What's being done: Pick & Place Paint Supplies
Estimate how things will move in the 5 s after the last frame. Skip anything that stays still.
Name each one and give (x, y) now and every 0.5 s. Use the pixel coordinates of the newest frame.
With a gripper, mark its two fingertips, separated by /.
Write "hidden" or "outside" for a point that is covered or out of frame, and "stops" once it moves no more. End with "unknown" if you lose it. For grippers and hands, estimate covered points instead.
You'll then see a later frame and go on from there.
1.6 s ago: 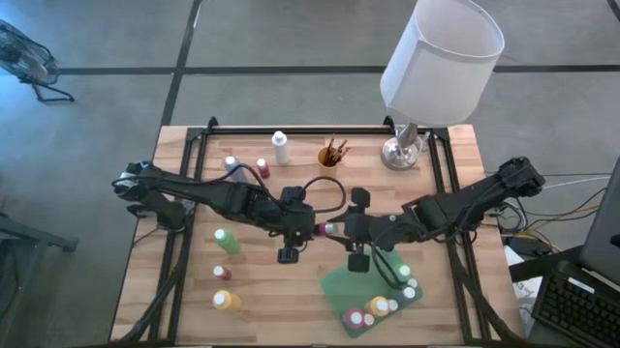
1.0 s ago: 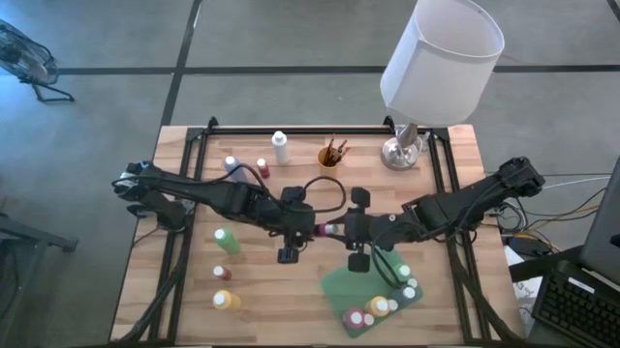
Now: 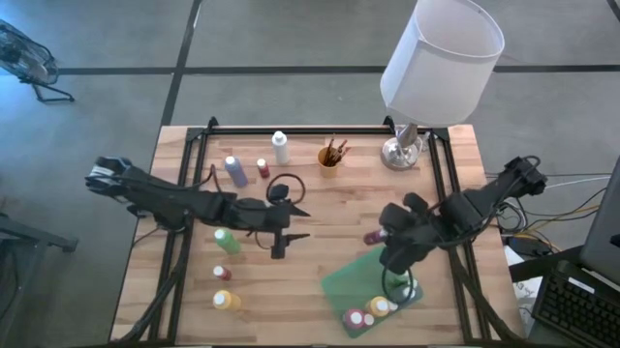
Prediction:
small purple paint bottle: (376, 237) (382, 243) (384, 252) (380, 261) (375, 265) (378, 265) (383, 265) stops
robot's left gripper: (310, 215)/(310, 233) (313, 207)/(313, 227) (298, 186)/(301, 206) (293, 160)/(299, 178) stops
robot's right gripper: (381, 237)/(384, 230) (389, 243)/(393, 237) (390, 254)/(395, 249) (384, 258)/(390, 254) (382, 261)/(388, 256) (381, 264)/(386, 259) (384, 262)/(389, 257) (387, 261)/(391, 256) (387, 262)/(392, 256) (384, 265)/(393, 254) (380, 259)/(389, 246)

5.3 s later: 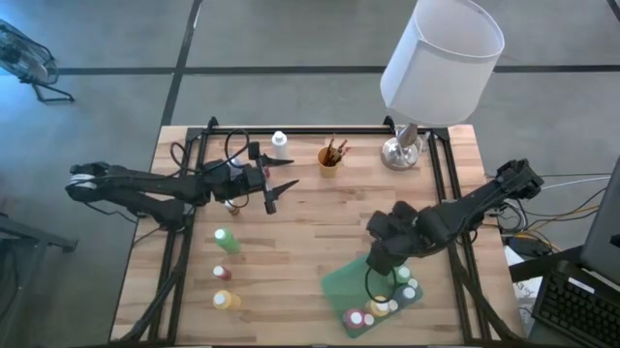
large yellow paint bottle: (228, 301) (228, 301) (228, 301) (228, 301) (228, 301) (228, 301) (228, 301) (228, 300) (228, 298) (239, 285) (257, 264)
robot's left gripper: (294, 161)/(299, 179) (287, 175)/(290, 193) (256, 208)/(257, 228) (227, 249)/(225, 269) (212, 291)/(209, 309) (216, 291)/(214, 308) (219, 292)/(217, 309) (222, 290)/(221, 307) (224, 289)/(224, 305) (226, 290)/(226, 300) (249, 266)/(250, 276)
robot's right gripper: (372, 243)/(379, 230) (357, 203)/(364, 191) (357, 193)/(365, 180) (357, 193)/(365, 182) (355, 190)/(364, 178) (353, 191)/(364, 178) (353, 191)/(364, 178) (353, 192)/(362, 180) stops

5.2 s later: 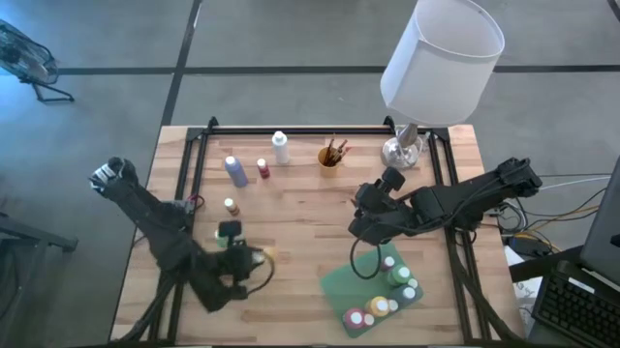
large yellow paint bottle: (263, 256) (300, 219) (322, 202) (328, 198) (333, 201) (336, 203) (337, 202) (337, 201) (337, 201) (337, 202) (335, 206)
robot's left gripper: (263, 250)/(264, 259) (301, 212)/(302, 223) (316, 189)/(316, 199) (320, 182)/(321, 192) (326, 185)/(326, 195) (327, 186)/(327, 197) (327, 186)/(327, 197) (327, 186)/(328, 196) (327, 186)/(327, 197) (328, 186)/(328, 199) (313, 164)/(316, 187)
robot's right gripper: (352, 199)/(360, 187) (356, 223)/(366, 201) (355, 221)/(368, 202) (342, 227)/(352, 209) (339, 219)/(348, 203) (334, 215)/(348, 193) (334, 213)/(346, 194) stops

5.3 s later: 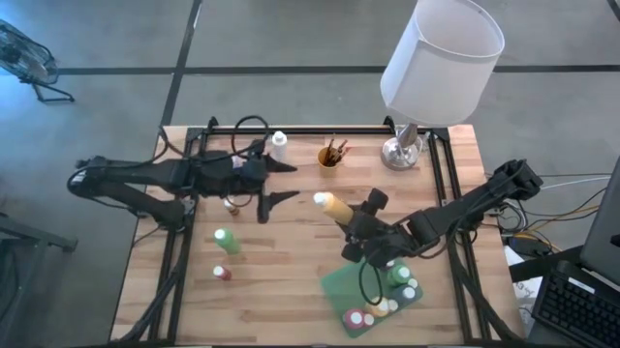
large yellow paint bottle: (334, 208) (331, 240) (329, 235) (330, 229) (331, 227) stops
robot's left gripper: (296, 168)/(299, 190) (286, 194)/(283, 215) (302, 196)/(299, 221) (320, 199)/(316, 223) (320, 200)/(316, 227) (331, 211)/(325, 238) (336, 211)/(329, 239) (338, 210)/(331, 238) (349, 216)/(342, 243) (347, 216)/(341, 241) (346, 220)/(341, 238)
robot's right gripper: (337, 220)/(343, 207) (325, 257)/(326, 241) (322, 247)/(324, 231) (322, 243)/(325, 227) (324, 237)/(327, 221) stops

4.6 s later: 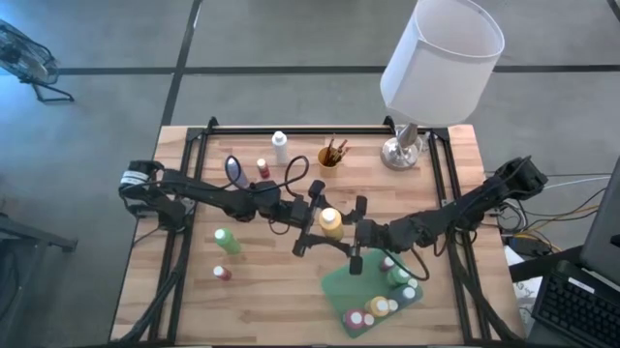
large yellow paint bottle: (331, 224) (331, 224) (331, 223) (330, 223) (316, 224) (317, 236) stops
robot's left gripper: (347, 217)/(341, 240) (346, 220)/(341, 237) (346, 220)/(341, 237) (346, 220)/(341, 237) (321, 222)/(316, 237) (319, 236)/(315, 250) (327, 235)/(323, 249) stops
robot's right gripper: (322, 239)/(324, 222) (322, 238)/(324, 222) (322, 239)/(324, 222) (323, 244)/(326, 221) (337, 246)/(342, 222) (340, 248)/(342, 224) (342, 249)/(344, 223) (336, 241)/(339, 218) (331, 243)/(333, 222) (332, 239)/(333, 224) (332, 235)/(332, 227)

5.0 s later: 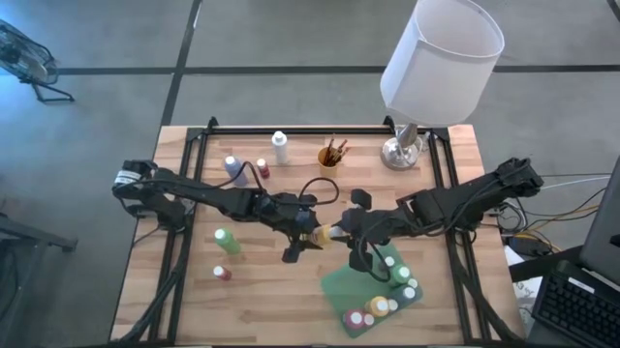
large yellow paint bottle: (321, 236) (321, 236) (319, 234) (348, 235) (363, 250) (371, 265) (373, 268) stops
robot's left gripper: (326, 235)/(322, 249) (326, 235)/(322, 250) (327, 232)/(322, 249) (313, 207)/(312, 230) (311, 200)/(311, 223) (304, 185)/(306, 207) stops
robot's right gripper: (332, 235)/(332, 227) (332, 235)/(332, 227) (332, 235)/(332, 227) (357, 232)/(358, 223) (378, 253)/(379, 244) (378, 264)/(380, 256) (378, 264)/(380, 256) (377, 269)/(379, 261) stops

